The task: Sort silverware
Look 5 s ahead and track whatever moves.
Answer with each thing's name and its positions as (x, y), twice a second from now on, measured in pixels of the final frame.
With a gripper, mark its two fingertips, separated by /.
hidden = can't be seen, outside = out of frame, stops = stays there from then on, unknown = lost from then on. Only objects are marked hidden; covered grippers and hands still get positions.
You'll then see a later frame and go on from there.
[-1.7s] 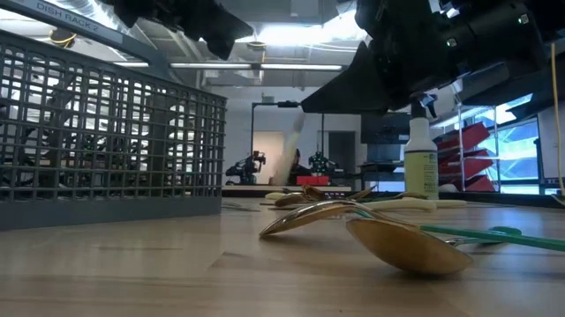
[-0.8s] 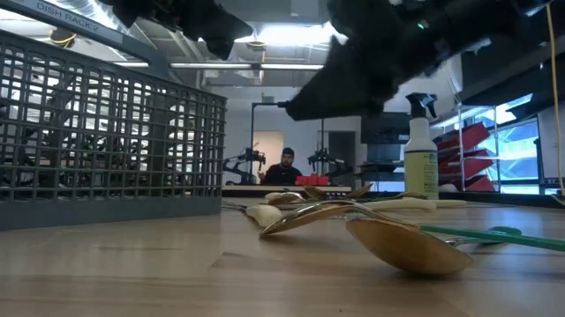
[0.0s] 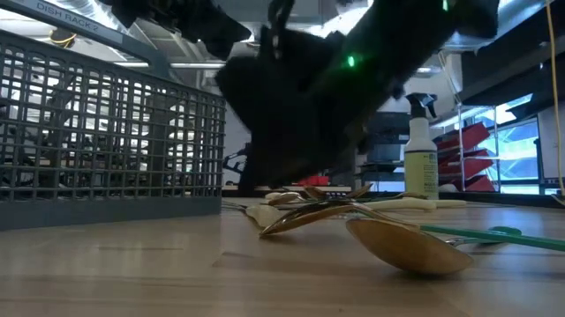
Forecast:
cream-handled knife: (254, 212) (256, 212) (261, 211) (278, 211) (289, 211) (298, 211) stops
robot's right gripper: (244, 195)/(270, 192) (259, 215)/(274, 211) (271, 219)/(272, 219) (308, 204)/(308, 204) (310, 180)/(310, 180) (298, 150)/(315, 157) (276, 148)/(309, 158) (304, 165)/(329, 175) (282, 189)/(310, 197) (271, 187)/(295, 195) (288, 202)/(305, 212)

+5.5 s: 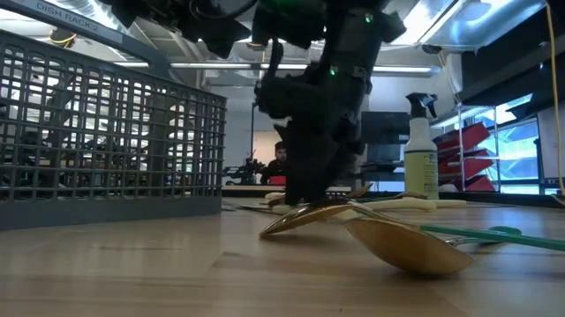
cream-handled knife: (298, 211) (298, 211) (302, 211) (305, 211) (325, 210) (334, 173) (343, 137) (333, 110) hidden hidden (197, 49)
robot's left gripper: (248, 36)/(248, 36) (248, 36)/(248, 36) (248, 36)/(248, 36) (248, 36)/(248, 36) (248, 36)/(248, 36) (248, 36)/(248, 36) (244, 26)/(244, 26) (239, 22)/(239, 22) outside outside outside
robot's right gripper: (291, 204)/(307, 204) (283, 202)/(296, 203) (309, 225)/(317, 221) (313, 225)/(315, 224) (324, 214)/(326, 213) (326, 178)/(328, 178) (351, 142)/(353, 141) (335, 115)/(337, 115) (283, 48)/(285, 51) outside (194, 27)/(197, 31)

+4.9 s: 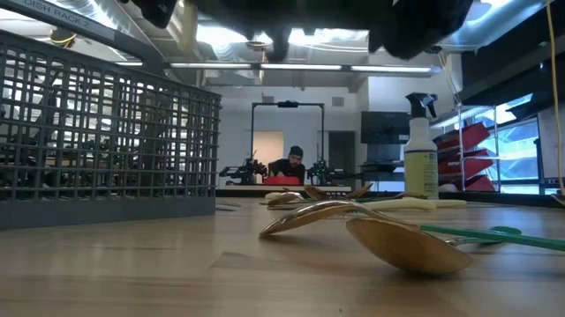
cream-handled knife: (188, 16) (199, 60) (198, 66) (194, 69) (191, 76) (189, 91) (188, 106) (183, 129) stops
robot's left gripper: outside outside outside outside outside (181, 13)/(181, 13) stops
robot's right gripper: outside/(190, 1) (201, 45)/(204, 48) (198, 58)/(204, 65) (187, 58)/(195, 66) (184, 60)/(192, 68) (183, 59)/(191, 67) (179, 56)/(188, 65) (175, 47)/(197, 69) (184, 12)/(206, 32) (287, 145)/(304, 143) (385, 194)/(377, 178)

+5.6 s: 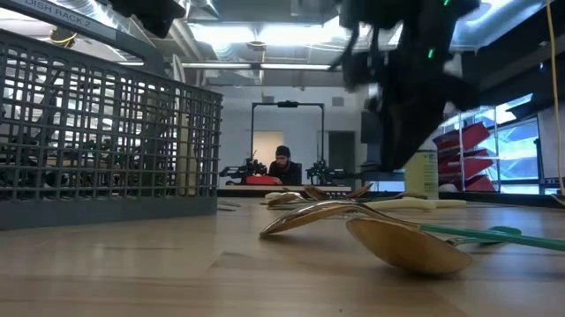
cream-handled knife: (383, 205) (383, 205) (383, 205) (389, 205) (412, 200) (440, 184) hidden hidden hidden hidden (187, 67)
robot's right gripper: (392, 169)/(384, 166) (381, 196)/(375, 194) (393, 220)/(387, 217) (394, 220)/(392, 219) (421, 199)/(420, 198) (478, 175)/(475, 174) (486, 114)/(483, 116) outside outside (212, 19)/(215, 24) (183, 46)/(187, 51)

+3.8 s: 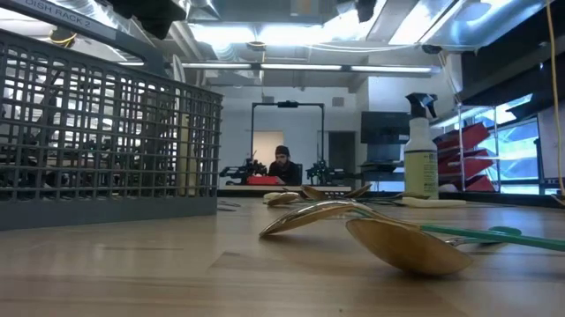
cream-handled knife: hidden hidden (187, 67) (188, 74) (180, 107) (174, 126) stops
robot's right gripper: outside (231, 8)/(234, 13) (194, 43)/(197, 47) (184, 54)/(188, 58) (182, 54)/(192, 64) (180, 52)/(194, 66) (219, 37)/(231, 44) (394, 160)/(390, 155) (422, 191)/(411, 189) (421, 209)/(412, 206) (425, 214)/(422, 213)

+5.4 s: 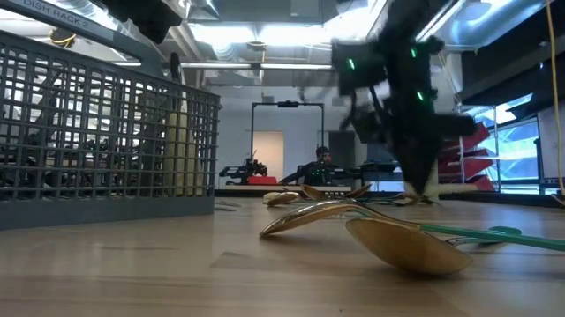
cream-handled knife: (426, 190) (364, 79) (303, 18) (293, 25) (303, 28) (309, 22) (314, 16) (317, 12) stops
robot's left gripper: (179, 23)/(179, 23) (179, 23)/(179, 23) (179, 23)/(179, 23) (179, 23)/(179, 23) (188, 8)/(188, 8) (229, 6)/(229, 6) outside outside outside outside outside
robot's right gripper: (414, 190)/(411, 189) (320, 50)/(320, 52) outside outside outside outside outside stops

